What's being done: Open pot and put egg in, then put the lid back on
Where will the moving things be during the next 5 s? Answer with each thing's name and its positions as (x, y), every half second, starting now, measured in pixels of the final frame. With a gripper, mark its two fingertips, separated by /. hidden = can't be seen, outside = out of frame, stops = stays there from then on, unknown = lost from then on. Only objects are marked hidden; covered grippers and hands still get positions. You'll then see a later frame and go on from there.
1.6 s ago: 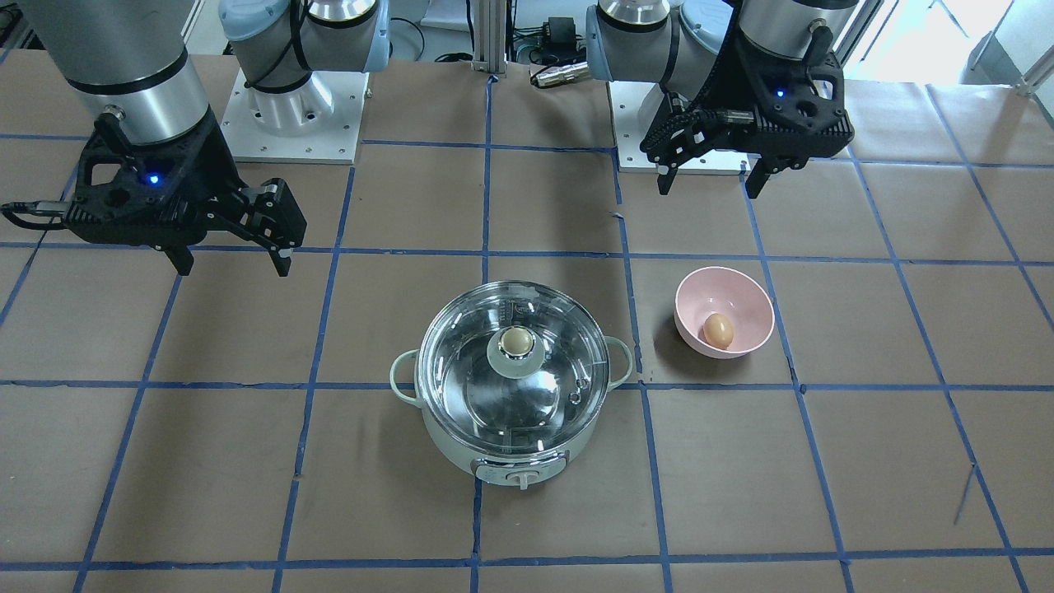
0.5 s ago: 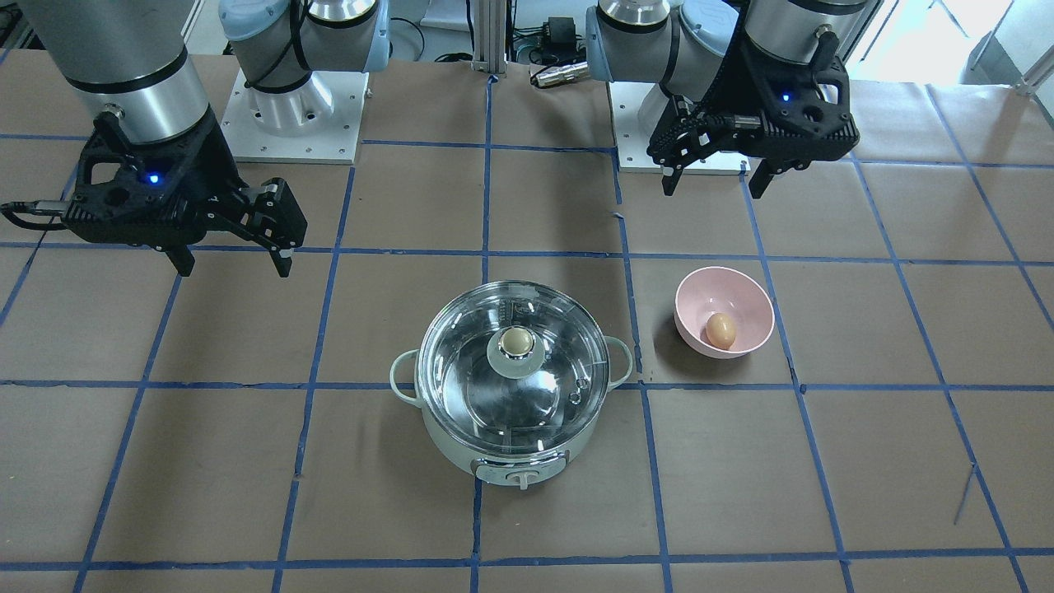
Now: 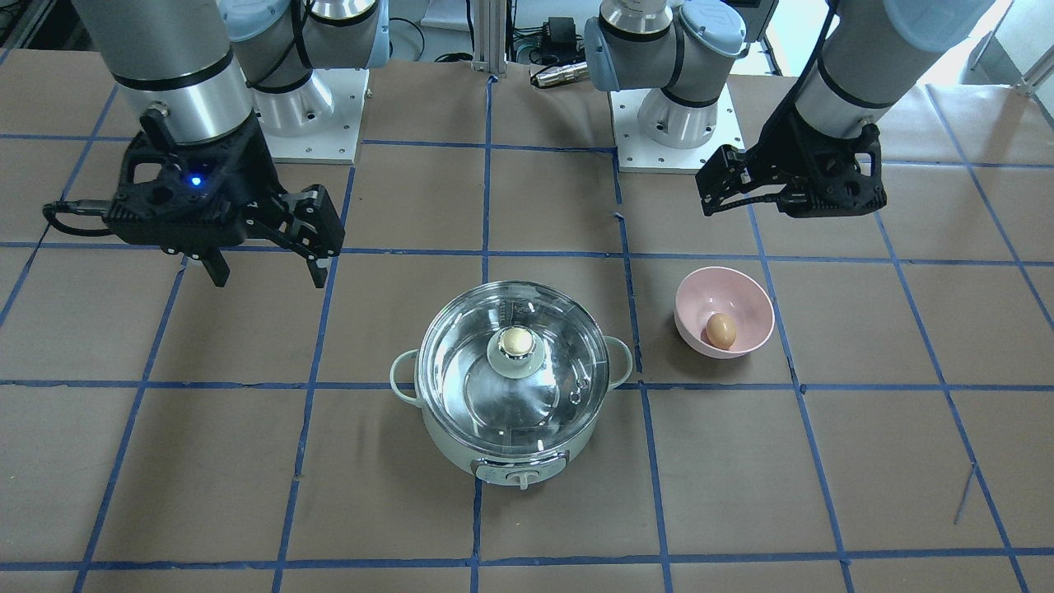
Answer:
glass pot lid with knob: (512, 367) (512, 367) (512, 367) (512, 367) (512, 367) (512, 367) (513, 367) (514, 367) (487, 363) (444, 355) (350, 333)
robot's left gripper: (776, 205)/(708, 208) (757, 256)/(700, 259) (745, 299)/(689, 299) (747, 304)/(692, 304) (744, 304)/(690, 304) (749, 313)/(696, 314) (749, 316)/(697, 317) (748, 316)/(696, 317) (741, 309)/(689, 309) stops
robot's right gripper: (319, 283)/(226, 280) (438, 322)/(350, 319) (498, 340)/(416, 337) (530, 351)/(453, 347) (546, 358)/(472, 352) (556, 358)/(486, 353) (549, 358)/(496, 354) (539, 356)/(501, 353) (524, 345)/(484, 342) (439, 330)/(394, 326) (313, 305)/(264, 299)

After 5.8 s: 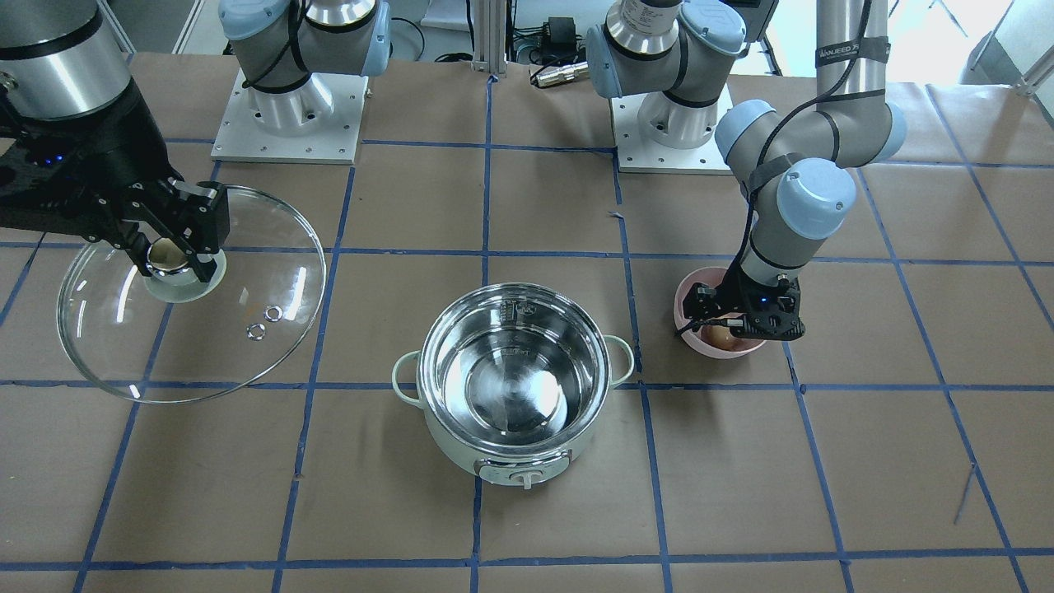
glass pot lid with knob: (191, 295) (178, 291) (167, 286) (172, 285) (178, 284) (183, 283) (187, 282) stops
brown egg: (718, 331) (718, 331) (718, 331) (718, 332) (718, 332) (720, 331) (725, 327) (730, 323) (698, 330) (648, 344) (599, 360)
robot's left gripper: (744, 329)/(694, 326) (742, 338)/(692, 334) (739, 339)/(689, 334) (736, 339)/(687, 334) (728, 340)/(693, 337) (723, 341)/(696, 338) (724, 341)/(697, 338) (734, 339)/(706, 336) (753, 304)/(722, 301) (716, 313)/(682, 313) (589, 364)/(553, 364)
robot's right gripper: (205, 275)/(153, 269) (176, 273)/(123, 267) (178, 268)/(125, 263) (182, 268)/(130, 263) (190, 266)/(139, 261) (194, 264)/(144, 260) (198, 261)/(148, 257) stops

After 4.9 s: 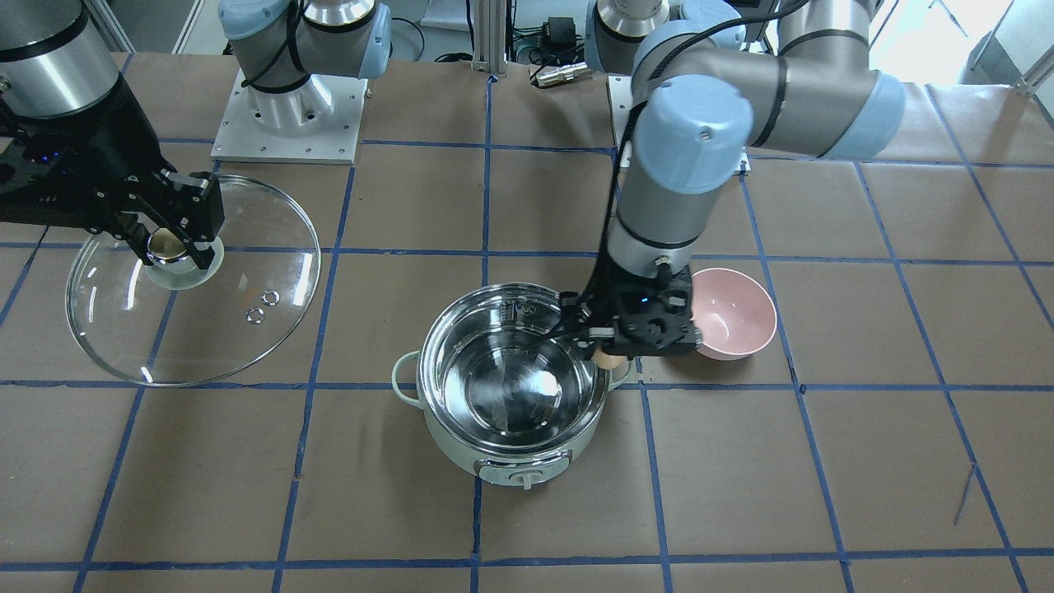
glass pot lid with knob: (193, 280) (194, 280) (196, 280) (198, 280) (200, 279) (232, 284) (279, 291) (326, 299) (401, 326) (478, 355) (517, 369)
brown egg: (609, 354) (561, 381) (517, 405) (517, 405) (531, 415) (538, 420) (541, 422) stops
robot's left gripper: (618, 356)/(581, 356) (551, 378)/(516, 377) (537, 382)/(504, 380) (541, 381)/(503, 379) (556, 376)/(488, 372) (586, 318)/(512, 311) (670, 224)/(592, 215) (727, 211)/(650, 202) (750, 199)/(672, 193) (755, 194)/(677, 188) (755, 190)/(676, 184)
robot's right gripper: (203, 262)/(153, 257) (206, 263)/(157, 259) (206, 261)/(157, 257) (207, 261)/(157, 257) (212, 260)/(163, 256) (233, 259)/(184, 257) (286, 266)/(238, 263) (388, 297)/(343, 292) (484, 338)/(442, 330) (536, 358)/(497, 348) (538, 358)/(500, 348)

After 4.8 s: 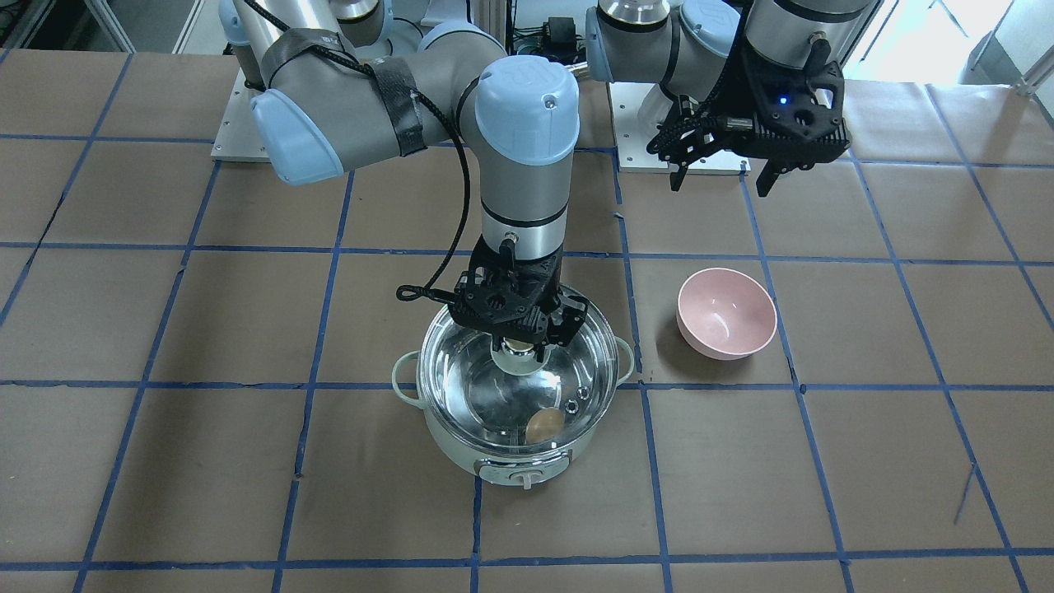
robot's right gripper: (538, 358)/(500, 348) (537, 358)/(499, 349) (534, 358)/(496, 349) (535, 359)/(497, 350) (536, 359)/(494, 349) (524, 357)/(470, 347) (426, 350)/(345, 338) (291, 319)/(197, 309) (273, 307)/(179, 298) (271, 307)/(176, 298) (265, 307)/(170, 299)

